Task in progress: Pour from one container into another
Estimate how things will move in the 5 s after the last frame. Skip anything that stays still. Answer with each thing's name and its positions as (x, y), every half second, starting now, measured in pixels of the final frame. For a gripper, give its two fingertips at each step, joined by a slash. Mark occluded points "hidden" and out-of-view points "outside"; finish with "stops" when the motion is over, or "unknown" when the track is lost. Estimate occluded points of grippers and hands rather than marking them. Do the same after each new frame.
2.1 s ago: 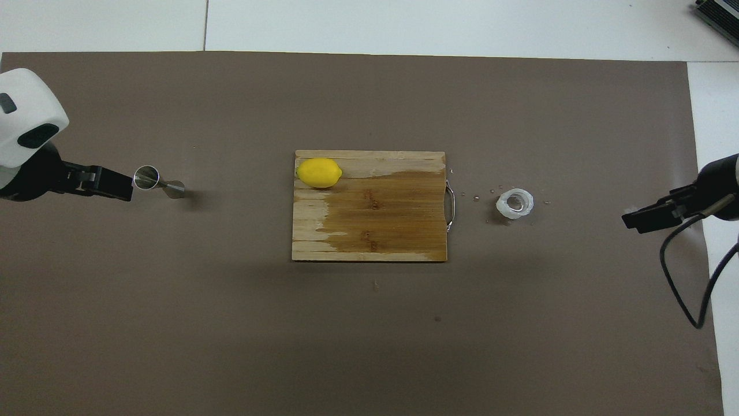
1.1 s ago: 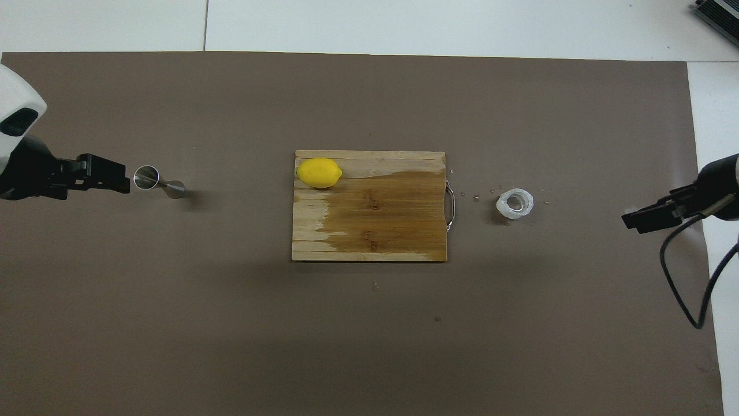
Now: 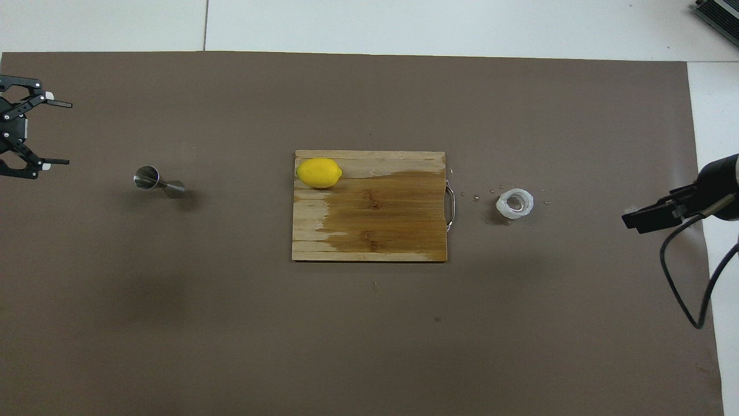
metal jigger: (158, 181) (158, 181) (158, 181) (158, 181) (158, 181) (155, 178) (162, 165) (231, 145) (316, 135) (348, 148) (372, 171)
robot's left gripper: (64, 106)/(65, 157) (84, 132)/(90, 175) (118, 170)/(125, 208) (140, 172)/(153, 208) (157, 169)/(172, 205) (162, 173)/(169, 187) (156, 158)/(160, 167) (242, 139)/(248, 148) (332, 133)/(340, 141) (363, 163)/(369, 170) (372, 172)/(378, 180)
robot's right gripper: (674, 196)/(628, 220) (674, 196)/(628, 220) (674, 196)/(628, 220) (674, 196)/(628, 220) (674, 196)/(628, 220) (674, 196)/(628, 220) (674, 196)/(628, 220) (674, 197)/(629, 220) (675, 199)/(630, 222) (686, 205)/(641, 226) (700, 207)/(654, 226)

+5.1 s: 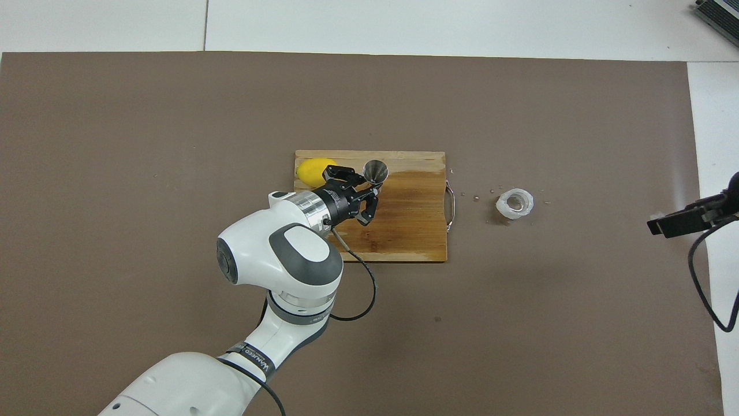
small clear glass: (514, 205) (514, 205) (514, 205) (514, 205) (514, 205) (514, 205) (514, 205) (514, 205) (514, 205) (508, 191) (475, 172)
robot's left gripper: (373, 174)/(380, 181) (359, 161)/(383, 188) (356, 149)/(384, 185) (342, 128)/(374, 167) (339, 104)/(364, 152) (310, 71)/(308, 127) (294, 82)/(275, 130) (228, 108)/(191, 145) (143, 155)/(89, 171) (104, 199)/(42, 198) (102, 201)/(40, 199)
robot's right gripper: (699, 207)/(653, 226) (696, 202)/(652, 225) (684, 193)/(654, 232) (634, 172)/(618, 216) (586, 166)/(580, 208) (552, 175)/(547, 216) (522, 193)/(520, 232) (511, 187)/(509, 226) (503, 194)/(502, 217) (496, 180)/(494, 200) (458, 164)/(455, 186)

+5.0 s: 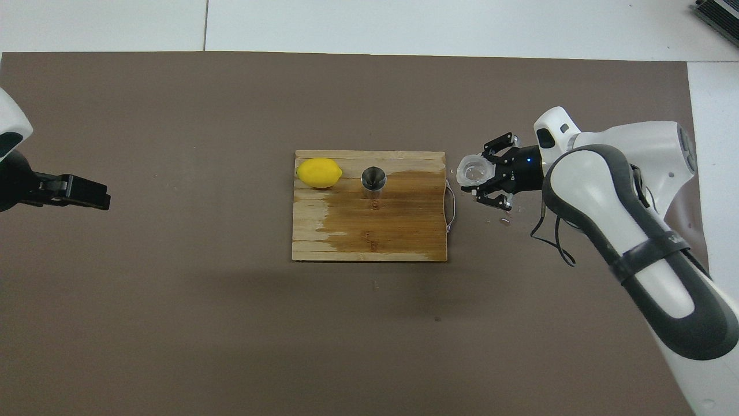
small clear glass: (475, 172) (423, 174) (412, 179) (399, 176) (395, 176) (390, 177) hidden hidden hidden (389, 162) (438, 151)
robot's right gripper: (458, 164)/(455, 186) (425, 168)/(423, 191) (416, 168)/(412, 192) (410, 164)/(406, 188) (409, 155)/(406, 179) (402, 159)/(401, 183) (403, 159)/(403, 183) (397, 161)/(397, 185) (398, 154)/(398, 178) (398, 151)/(395, 176) (437, 140)/(432, 164)

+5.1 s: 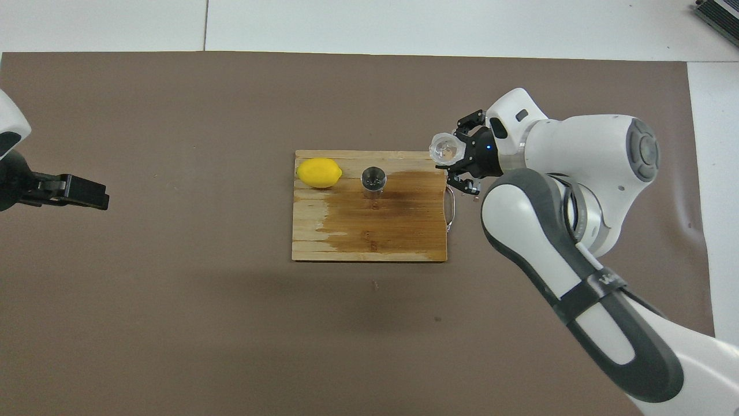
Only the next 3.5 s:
small clear glass: (446, 149) (473, 162) (510, 206) (518, 203) stops
robot's right gripper: (444, 141)/(440, 164) (488, 170)/(484, 191) (504, 195)/(501, 215) (517, 183)/(510, 222) (536, 173)/(526, 214) (546, 181)/(530, 220) (588, 208)/(556, 237) (660, 236)/(607, 248)

